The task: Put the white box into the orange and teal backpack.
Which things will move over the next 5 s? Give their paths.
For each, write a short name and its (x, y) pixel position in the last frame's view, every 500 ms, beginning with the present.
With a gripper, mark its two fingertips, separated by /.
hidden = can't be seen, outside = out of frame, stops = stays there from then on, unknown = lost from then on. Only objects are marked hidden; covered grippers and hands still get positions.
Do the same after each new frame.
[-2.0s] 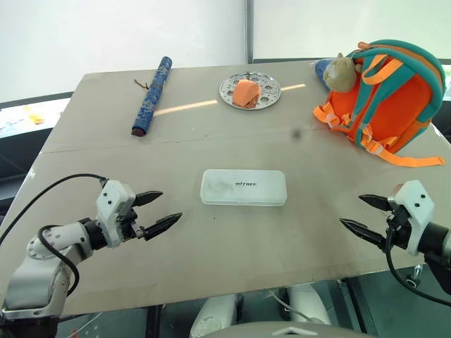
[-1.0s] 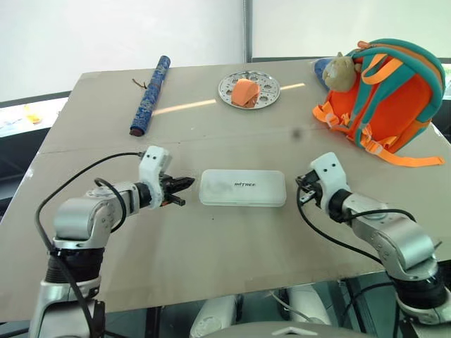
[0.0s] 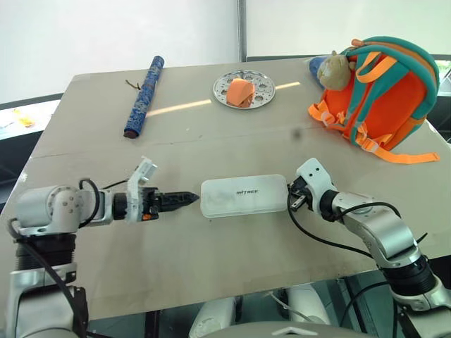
white box: (244, 196) (225, 196) (240, 191) (247, 153) (217, 122) (193, 102) (176, 110) (160, 119) (181, 119) (189, 108) (199, 108)
orange and teal backpack: (384, 97) (384, 97) (384, 97) (384, 97) (368, 93) (330, 92) (310, 111) (290, 129) (295, 137) (304, 138) (311, 137)
beige plush keychain: (340, 74) (340, 74) (340, 74) (333, 70) (309, 72) (272, 83) (266, 117) (260, 150) (261, 158) (257, 148) (251, 146)
left gripper: (197, 196)/(199, 197) (218, 199)/(223, 196) (228, 198)/(231, 194) (237, 165)/(240, 161) (213, 137)/(214, 132) (192, 114)/(193, 110) (175, 122)/(178, 122) (157, 130)/(164, 134) (174, 128)/(183, 135) (179, 118)/(190, 124) (188, 117)/(198, 124)
right gripper: (291, 184)/(288, 187) (275, 189)/(271, 192) (328, 164)/(308, 176) (386, 70)/(365, 86) (350, 67)/(336, 74) (320, 72)/(311, 73) (310, 96)/(301, 101) (301, 121)/(290, 129) (296, 132)/(286, 142) (298, 134)/(288, 144) (301, 131)/(292, 140)

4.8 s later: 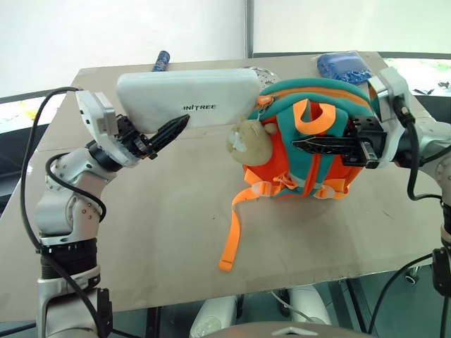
white box: (189, 99) (215, 122) (241, 153) (257, 155) (273, 156) hidden hidden hidden hidden hidden hidden
orange and teal backpack: (308, 137) (317, 137) (317, 139) (315, 142) (313, 146) (312, 143) stops
beige plush keychain: (250, 142) (252, 152) (258, 167) (257, 169) (255, 171) (246, 156) (244, 144) (242, 133) (233, 124) stops
left gripper: (180, 109)/(190, 115) (201, 129)/(211, 137) (227, 159)/(235, 170) (242, 148)/(246, 166) (256, 137)/(257, 162) (240, 135)/(247, 160) (232, 131)/(244, 147) (224, 128)/(240, 134) (220, 121)/(233, 124) (217, 117)/(223, 121) (217, 118)/(220, 120)
right gripper: (301, 133)/(292, 143) (302, 128)/(293, 135) (307, 122)/(298, 128) (301, 130)/(292, 137) (296, 138)/(286, 147) (296, 134)/(287, 142) (296, 129)/(287, 135) (296, 124)/(287, 127) stops

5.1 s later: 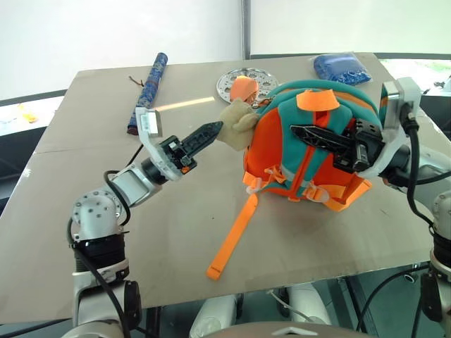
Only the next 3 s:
orange and teal backpack: (311, 140) (311, 140) (311, 140) (311, 140) (307, 136) (302, 130) (296, 124)
beige plush keychain: (237, 125) (239, 114) (242, 115) (241, 115) (236, 124) (226, 138) (217, 151)
left gripper: (221, 123)/(223, 123) (237, 132)/(240, 132) (230, 114)/(233, 114) (227, 118)/(230, 118) (226, 126)/(229, 126) (219, 142)/(222, 142) (212, 159)/(216, 158)
right gripper: (298, 124)/(290, 127) (298, 124)/(290, 127) (298, 124)/(290, 127) (298, 124)/(289, 127) (302, 113)/(293, 116) (309, 94)/(301, 96) (316, 75)/(308, 76)

